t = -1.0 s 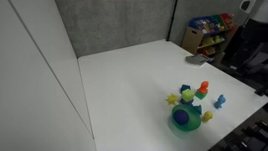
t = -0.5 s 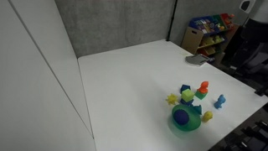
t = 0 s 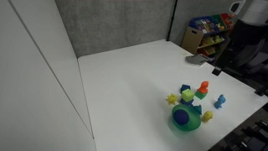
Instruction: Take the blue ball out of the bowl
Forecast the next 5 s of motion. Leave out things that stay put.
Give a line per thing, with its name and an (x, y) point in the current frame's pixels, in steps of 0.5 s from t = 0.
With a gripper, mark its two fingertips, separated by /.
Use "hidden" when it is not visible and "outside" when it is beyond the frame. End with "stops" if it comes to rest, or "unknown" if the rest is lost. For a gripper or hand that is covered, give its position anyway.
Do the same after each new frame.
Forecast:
blue spiky ball: (181, 117) (181, 117) (181, 117) (181, 117) (181, 117) (181, 117) (180, 117) (179, 114) (179, 103) (175, 89) (170, 78)
gripper: (228, 65)/(217, 74) (205, 76)/(194, 82) (198, 91)/(187, 98) (192, 99)/(182, 106) (191, 107)/(182, 115) (190, 111)/(181, 120) (186, 113)/(178, 121) (185, 111)/(178, 117) (184, 103)/(178, 108) (181, 87)/(174, 91) (175, 75)/(168, 78)

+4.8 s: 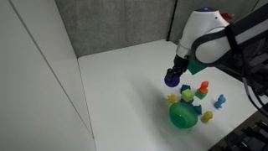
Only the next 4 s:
blue spiky ball: (172, 80) (168, 75) (170, 80) (172, 83) (175, 86) stops
gripper: (177, 78)/(170, 82) (173, 74)/(166, 77) (175, 79)/(168, 82) (179, 82)/(172, 84) (183, 81)/(172, 83) (185, 74)/(174, 77) (191, 71)/(179, 74) (204, 69)/(191, 72) (222, 56)/(208, 58)

